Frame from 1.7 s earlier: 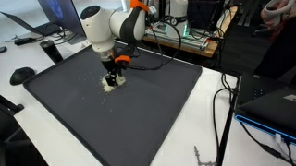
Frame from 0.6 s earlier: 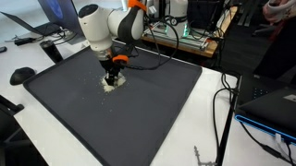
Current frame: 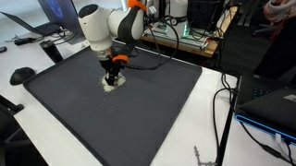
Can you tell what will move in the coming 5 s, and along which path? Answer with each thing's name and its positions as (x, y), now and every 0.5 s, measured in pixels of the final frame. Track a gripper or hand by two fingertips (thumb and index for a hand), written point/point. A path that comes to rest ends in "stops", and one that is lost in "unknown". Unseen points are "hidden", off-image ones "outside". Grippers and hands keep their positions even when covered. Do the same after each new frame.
human hand: (279, 4)/(270, 19) outside outside outside outside outside outside outside (265, 20)/(253, 37) (245, 9)/(237, 21) outside
gripper: (116, 81)/(116, 81) (116, 79)/(115, 83) (113, 69)/(109, 79) (111, 58)/(109, 71) (111, 52)/(112, 67) (111, 54)/(114, 71) (108, 62)/(114, 79) (99, 68)/(105, 82) (94, 69)/(99, 81) (91, 68)/(92, 77) (92, 71)/(91, 77)

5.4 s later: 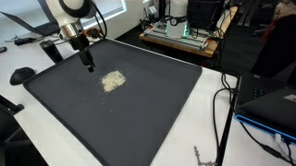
gripper: (94, 67)/(93, 72) (104, 59)/(104, 61) (115, 49)/(116, 51) (122, 47)/(126, 50) (120, 41)/(125, 47) (121, 28)/(130, 36) (122, 37)/(132, 49) (113, 55)/(122, 68) (105, 65)/(116, 75) (110, 67)/(120, 76) (108, 69)/(118, 77)

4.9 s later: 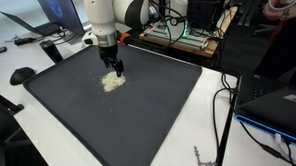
human hand: (279, 4)/(269, 17) (275, 8)/(265, 22) (272, 12)/(261, 27) (274, 13)/(262, 28) (277, 11)/(265, 26) (278, 10)/(267, 25) (280, 9)/(269, 25) (282, 8)/(270, 25) (287, 6)/(278, 21) outside outside
gripper: (108, 68)/(119, 76) (106, 72)/(117, 79) (102, 74)/(113, 81) (104, 80)/(112, 85) (107, 82)/(109, 84) (108, 82)/(108, 83) (107, 82)/(108, 83) (107, 82)/(108, 83) (106, 81)/(110, 83) (105, 72)/(114, 79) (110, 65)/(118, 78)

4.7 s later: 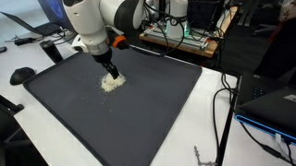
human hand: outside outside outside outside outside outside outside outside (227, 3)/(219, 13) (230, 10)/(222, 22) (237, 21)/(227, 36)
gripper: (105, 67)/(115, 78) (111, 65)/(117, 80) (112, 63)/(112, 80) (115, 63)/(115, 81) (120, 58)/(123, 73) (121, 50)/(126, 60) (126, 49)/(132, 55) (121, 45)/(125, 49) (114, 46)/(117, 48) (104, 49)/(106, 51) (91, 50)/(92, 51)

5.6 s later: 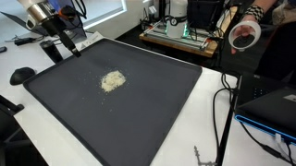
human hand: (245, 34)/(233, 53) (277, 40)/(264, 60) (294, 44)/(285, 59) outside outside outside outside outside outside outside outside
gripper: (78, 56)/(80, 57) (79, 64)/(85, 67) (81, 66)/(91, 70) (85, 66)/(96, 74) (90, 67)/(100, 79) (92, 67)/(102, 82) (97, 71)/(104, 88) (97, 66)/(105, 84) (100, 58)/(109, 74) (105, 56)/(116, 69) (111, 53)/(122, 62)

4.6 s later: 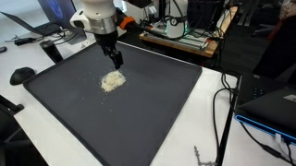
human hand: outside outside outside (287, 8)/(278, 22) (283, 10)/(273, 26) (279, 13)/(268, 29) (278, 14)/(268, 31) (283, 15)/(271, 31) (287, 14)/(275, 29) (287, 12)/(276, 28) (288, 9)/(279, 25)
gripper: (107, 55)/(117, 68) (112, 53)/(122, 62) (111, 57)/(124, 62) (108, 63)/(122, 68) (105, 73)/(121, 75) (107, 80)/(123, 80) (107, 81)/(123, 81) (107, 81)/(118, 80) (111, 81)/(113, 81) stops

